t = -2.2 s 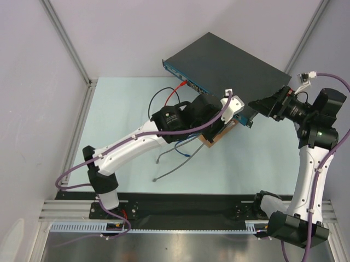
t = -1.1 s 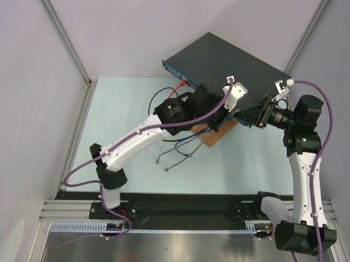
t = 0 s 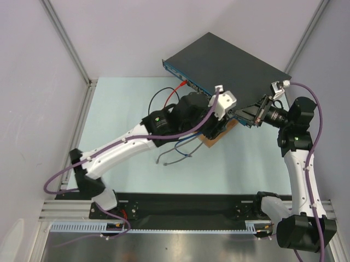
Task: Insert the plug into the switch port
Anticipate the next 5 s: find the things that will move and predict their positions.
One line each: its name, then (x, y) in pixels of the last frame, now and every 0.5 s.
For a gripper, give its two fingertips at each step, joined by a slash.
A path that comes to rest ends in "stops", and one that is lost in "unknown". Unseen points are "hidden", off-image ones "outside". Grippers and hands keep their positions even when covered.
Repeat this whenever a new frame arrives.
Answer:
grey ethernet cable: (200, 146) (201, 143) (201, 143) (200, 143) (199, 141) (198, 142) (193, 147) (194, 151) (197, 150) stops
robot's left gripper: (220, 120)/(226, 128) (218, 109)/(223, 115) (223, 109)/(227, 116) (226, 114)/(229, 119) (227, 114)/(228, 116) (230, 116)/(230, 116) (223, 124)/(223, 124) (223, 122)/(223, 122) (226, 121)/(226, 121) stops
robot's right gripper: (233, 112)/(233, 112) (233, 108)/(233, 108) (232, 108)/(232, 108) (232, 108)/(232, 108) (231, 109)/(231, 109) (234, 104)/(233, 112) (262, 94)/(270, 101) (258, 106)/(262, 118) (257, 103)/(257, 114) (253, 105)/(253, 113) (253, 106)/(253, 113)

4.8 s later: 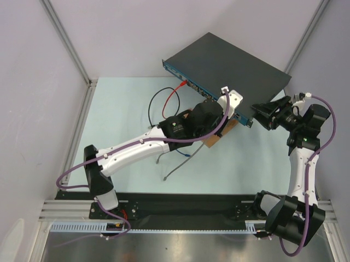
grey ethernet cable: (199, 148) (199, 148) (198, 148) (199, 147) (199, 147) (199, 147) (199, 145) (198, 143) (197, 142) (197, 141) (199, 143)

